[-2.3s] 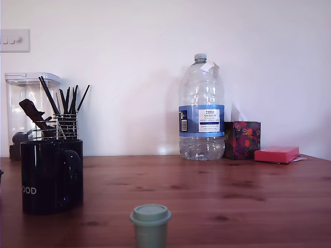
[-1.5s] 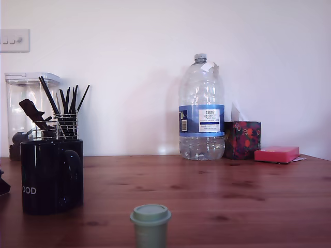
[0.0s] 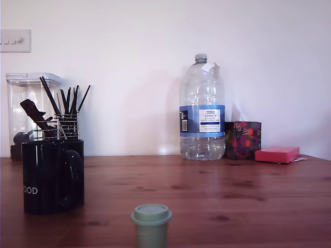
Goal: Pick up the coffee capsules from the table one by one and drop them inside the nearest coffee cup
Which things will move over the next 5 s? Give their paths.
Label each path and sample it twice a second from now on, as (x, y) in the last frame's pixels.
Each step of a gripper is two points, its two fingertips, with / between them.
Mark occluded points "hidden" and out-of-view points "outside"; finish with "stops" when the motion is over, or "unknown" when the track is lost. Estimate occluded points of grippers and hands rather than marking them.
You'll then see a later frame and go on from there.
dark coffee capsule: hidden hidden (45, 101) (51, 124) (54, 129) (54, 131) hidden hidden hidden hidden hidden
black robot gripper: outside outside (65, 111)/(56, 108) (63, 136)/(57, 131) (63, 141)/(62, 135) (60, 143)/(66, 137) (53, 120)/(69, 116) (56, 81)/(71, 79) (73, 58)/(70, 58) (74, 105)/(70, 104) (54, 222)/(51, 216)

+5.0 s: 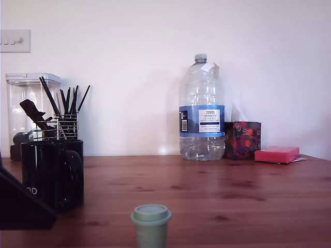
green coffee capsule: (151, 228) (151, 228) (151, 228) (152, 228) (156, 229) (156, 225) (162, 181) (167, 138) (157, 102) (85, 93) (44, 101)
black robot gripper: (54, 222)/(51, 216) (85, 220)/(80, 212) (115, 245)/(102, 218) (139, 241)/(126, 212) (170, 243)/(155, 215) (177, 243)/(157, 224) (182, 196)/(164, 182) (186, 150)/(171, 141) (175, 110)/(162, 107) (101, 101)/(90, 99) (58, 110)/(49, 107)

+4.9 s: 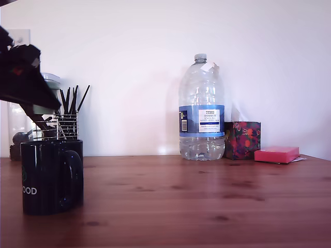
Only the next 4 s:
green coffee capsule: (45, 97) (42, 117) (47, 122) (51, 126) (57, 132) (64, 144) (66, 146) stops
black robot gripper: (59, 106)/(50, 104) (55, 126)/(47, 121) (59, 131)/(52, 128) (62, 134)/(57, 130) (61, 136)/(64, 132) (54, 135)/(74, 131) (64, 86)/(77, 84) (61, 78)/(60, 76) (31, 80)/(29, 78)

